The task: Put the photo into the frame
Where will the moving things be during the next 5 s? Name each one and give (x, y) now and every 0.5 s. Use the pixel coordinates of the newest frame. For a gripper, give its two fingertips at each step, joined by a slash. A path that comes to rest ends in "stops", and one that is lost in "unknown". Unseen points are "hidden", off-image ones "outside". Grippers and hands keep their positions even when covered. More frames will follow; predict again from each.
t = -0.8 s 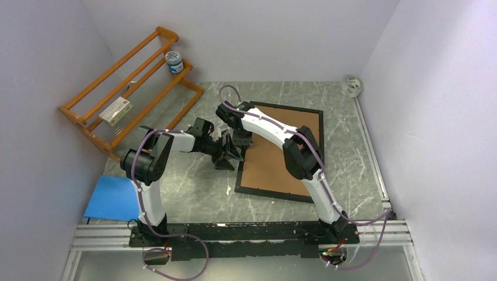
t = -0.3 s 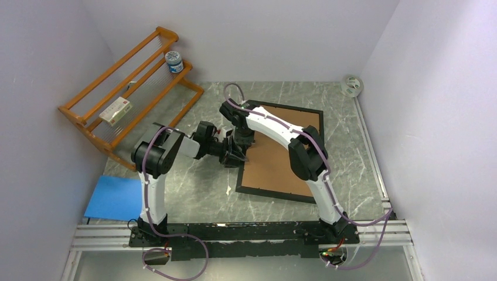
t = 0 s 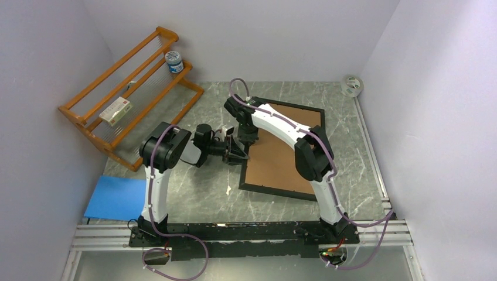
black picture frame with sunflower photo: (285, 147) (284, 144) (261, 132) (242, 122) (237, 118) (244, 119) (254, 123) (266, 128) (277, 134) (275, 141) (274, 146)
robot's left gripper: (248, 161)/(249, 158) (247, 154)/(249, 151) (224, 133)/(228, 131) (205, 115)/(210, 113) (202, 110)/(208, 110) (217, 107)/(223, 108) (241, 111)/(246, 114) (253, 123)/(267, 137) (245, 110)/(260, 120) (216, 127)/(231, 125) (215, 140)/(229, 136)
robot's right gripper: (246, 144)/(250, 144) (248, 124)/(262, 128) (262, 114)/(279, 121) (263, 111)/(278, 119) (256, 103)/(270, 112) (248, 77)/(263, 89) (252, 85)/(267, 97) (278, 99)/(287, 108) (297, 110)/(302, 115) (297, 118)/(308, 127) (293, 126)/(305, 137)

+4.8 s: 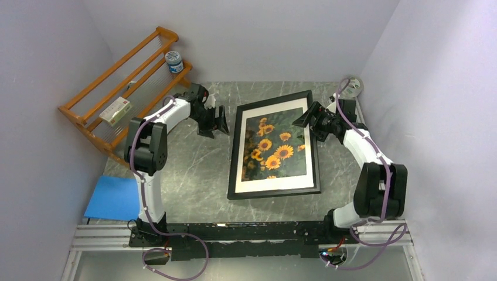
black picture frame with sunflower photo: (274, 145) (273, 149) (269, 152) (255, 153) (244, 154) (244, 154) (246, 154) (253, 152) (253, 148) stops
robot's left gripper: (215, 137)/(229, 134) (216, 138)/(230, 134) (225, 137)/(237, 131) (230, 123)/(240, 119) (220, 118)/(236, 115) (190, 141)/(209, 135) (186, 174)/(205, 165) (195, 157)/(211, 149) (194, 130)/(210, 123) (172, 126)/(192, 120) (146, 142)/(170, 137)
robot's right gripper: (293, 123)/(305, 133) (296, 132)/(310, 142) (297, 136)/(310, 146) (274, 161)/(290, 168) (269, 149)/(286, 156) (285, 114)/(302, 120) (284, 122)/(300, 128) (289, 136)/(304, 143) (300, 131)/(318, 142) (324, 128)/(344, 143) (344, 135)/(365, 153)

